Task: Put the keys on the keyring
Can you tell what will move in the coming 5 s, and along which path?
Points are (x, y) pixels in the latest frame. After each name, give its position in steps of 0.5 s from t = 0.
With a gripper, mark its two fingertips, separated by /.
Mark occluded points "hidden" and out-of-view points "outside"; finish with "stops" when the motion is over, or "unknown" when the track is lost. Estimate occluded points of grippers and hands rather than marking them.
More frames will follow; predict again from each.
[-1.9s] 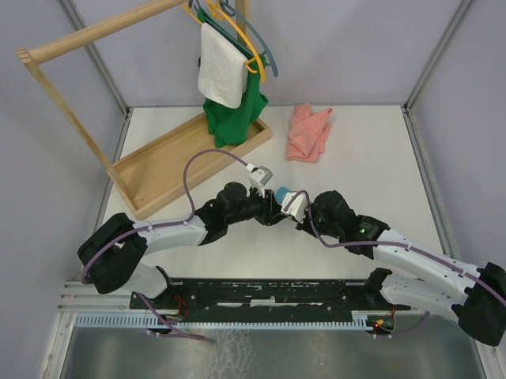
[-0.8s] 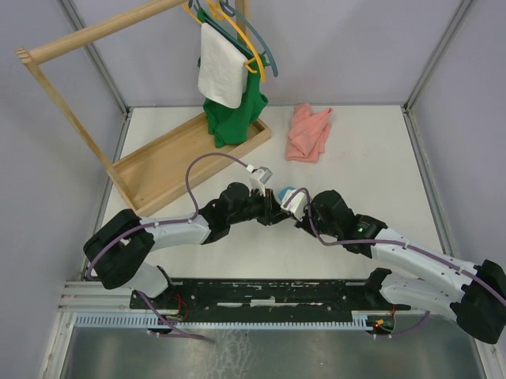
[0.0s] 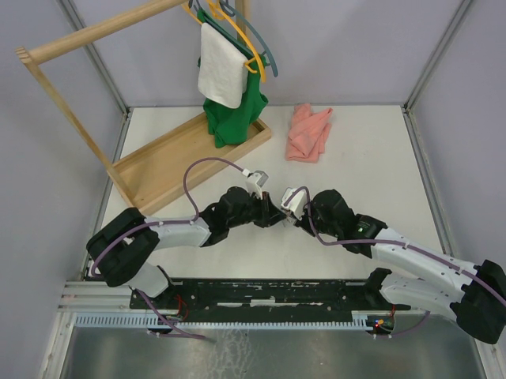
keyring with light blue tag: (289, 215) (290, 216) (290, 216) (289, 216) (288, 214) (286, 211) (284, 208) stops
robot's left gripper: (283, 214)/(285, 215) (280, 215)/(281, 215) (276, 215)/(280, 217) (277, 211)/(281, 213) (277, 222)/(280, 220) (276, 218)/(279, 215) (279, 213)/(281, 210) (280, 209)/(280, 209) (281, 208)/(281, 208) (287, 199)/(287, 199) (285, 204)/(285, 204)
robot's right gripper: (296, 218)/(296, 218) (296, 218)/(296, 218) (295, 219)/(295, 219) (294, 219)/(294, 219) (293, 218)/(293, 218) (292, 216)/(292, 216) (291, 216)/(291, 216) (292, 215)/(292, 215) (295, 217)/(295, 216) (289, 217)/(296, 205) (294, 209)/(304, 200)

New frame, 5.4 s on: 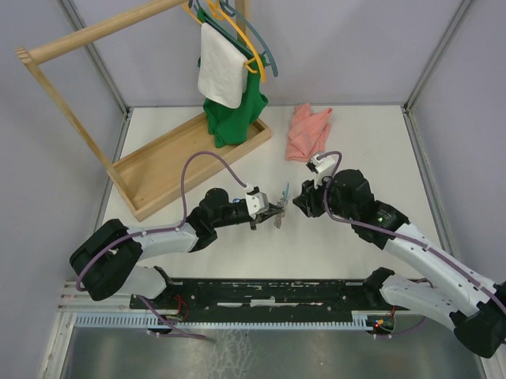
keyring with light blue tag: (281, 207) (281, 209) (281, 211) (281, 214) (280, 215) (283, 220) (284, 222) (285, 219) (281, 219) stops
robot's left gripper: (283, 210)/(283, 210) (283, 210)/(283, 210) (281, 215)/(281, 215) (282, 217)/(282, 217) (281, 217)/(281, 220) (281, 217)/(281, 222) (283, 218)/(283, 224) (284, 220)/(284, 220) (281, 218)/(281, 218) stops
robot's right gripper: (294, 200)/(300, 195) (286, 209)/(294, 203) (288, 220)/(292, 211) (282, 218)/(283, 214) (286, 218)/(286, 218) (289, 220)/(289, 220) (286, 219)/(286, 219) (285, 219)/(285, 218) (292, 221)/(292, 213) (286, 218)/(286, 212) (284, 217)/(284, 213)

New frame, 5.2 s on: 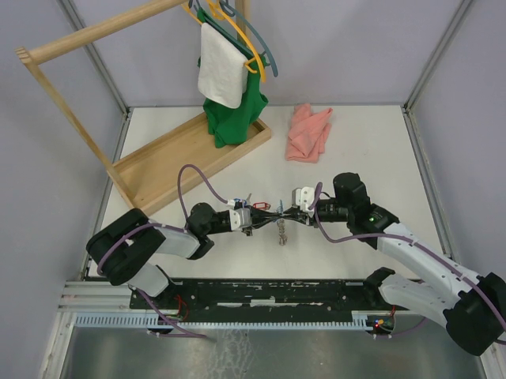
keyring with light blue tag: (281, 222) (287, 215) (293, 208) (295, 209) (291, 215) stops
key with dark blue tag: (242, 201) hidden hidden hidden hidden (242, 200) (243, 200) (240, 206) (232, 217) (225, 220) (226, 220)
robot's left gripper: (282, 215)/(282, 215) (280, 211)/(281, 218) (270, 202)/(275, 216) (254, 198)/(266, 210) (240, 201)/(254, 206) (237, 204)/(246, 204) (244, 204)/(249, 204) (246, 205)/(246, 205) (225, 218)/(225, 218) (224, 217)/(224, 217) (219, 223)/(219, 223)
robot's right gripper: (283, 216)/(283, 213) (286, 213)/(286, 213) (299, 204)/(299, 204) (303, 202)/(303, 202) (299, 212)/(299, 212) stops

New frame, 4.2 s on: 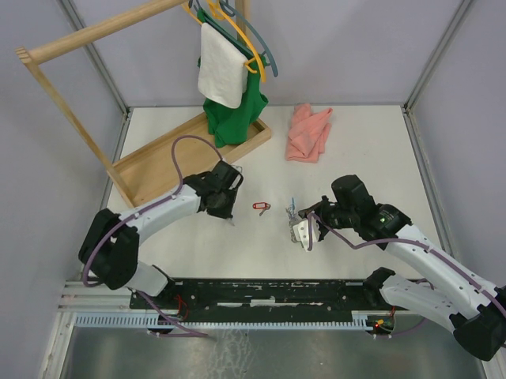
key with dark blue tag: (229, 219) (222, 221) (230, 220) (236, 211) (237, 213) (237, 213) (238, 214) (239, 214) (239, 214) (242, 210) (248, 208)
robot's left gripper: (226, 217)/(226, 217) (218, 220)/(218, 220) (234, 216)/(234, 216) (237, 206)/(246, 211) (237, 203)/(243, 206) (241, 202)/(245, 204) (240, 206)/(243, 207) (239, 205)/(242, 207) (239, 206)/(241, 207) (241, 206)/(241, 206) (249, 204)/(249, 204)

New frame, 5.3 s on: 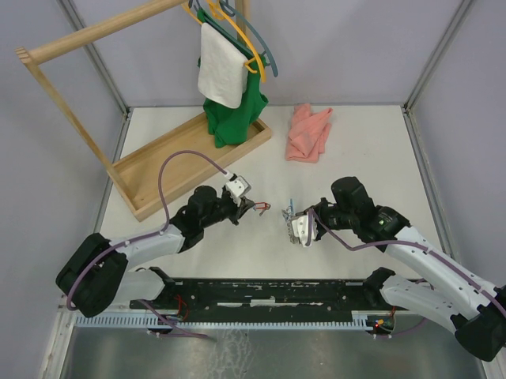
key with dark blue tag: (252, 208) (270, 217) (275, 217) (280, 218) (282, 217) stops
robot's left gripper: (254, 203)/(254, 203) (270, 214)/(270, 214) (277, 216)/(277, 216) (281, 216)/(281, 216) stops

